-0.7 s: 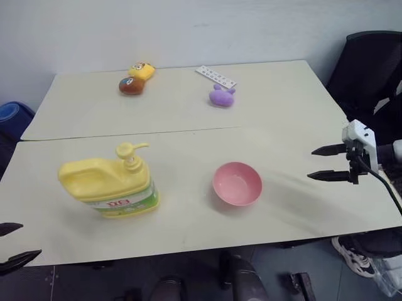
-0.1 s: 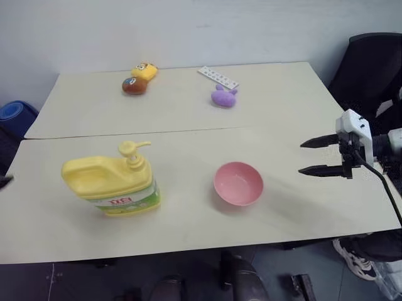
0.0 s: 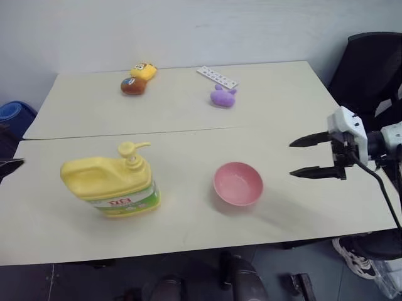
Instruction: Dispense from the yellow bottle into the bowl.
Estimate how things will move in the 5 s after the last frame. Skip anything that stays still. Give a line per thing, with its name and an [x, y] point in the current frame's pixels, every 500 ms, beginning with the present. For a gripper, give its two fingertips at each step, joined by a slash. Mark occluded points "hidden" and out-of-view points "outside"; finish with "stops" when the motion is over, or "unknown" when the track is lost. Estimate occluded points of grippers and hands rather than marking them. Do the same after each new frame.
pink bowl: [238, 184] [235, 184] [233, 184] [231, 183] [229, 171] [205, 146] [175, 136] [154, 140] [145, 141] stops
yellow bottle pump head: [129, 150] [126, 151] [122, 151] [119, 151] [119, 151] [118, 152] [115, 153] [113, 154] [115, 154] [115, 156] [114, 159]
left gripper: [9, 127]/[26, 161] [57, 147]/[67, 186] [105, 167]/[108, 212] [143, 182]/[141, 230] [137, 155]/[140, 200] [122, 128]/[125, 150] [113, 132]/[114, 137] [114, 144]/[114, 147] [118, 146]/[118, 149] [119, 149]/[119, 151] [118, 151]/[118, 154]
right gripper: [289, 145]/[289, 174] [266, 165]/[266, 187] [243, 184]/[242, 201] [225, 198]/[223, 209] [226, 186]/[222, 192] [208, 161]/[205, 170] [183, 153]/[181, 164] [166, 157]/[165, 168] [160, 159]/[160, 170] stops

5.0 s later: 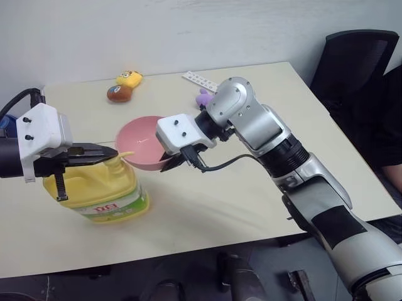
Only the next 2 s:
pink bowl: [144, 143] [165, 154] [186, 166] [193, 174] [195, 179]
yellow bottle pump head: [114, 159] [110, 158] [105, 158] stops
left gripper: [118, 151]/[118, 154] [89, 160]/[91, 184] [59, 169]/[64, 214] [44, 171]/[51, 221] [38, 169]/[46, 220]
right gripper: [160, 161]/[160, 172] [176, 172]/[176, 182] [192, 183]/[192, 191] [196, 182]/[201, 199] [199, 177]/[209, 204]

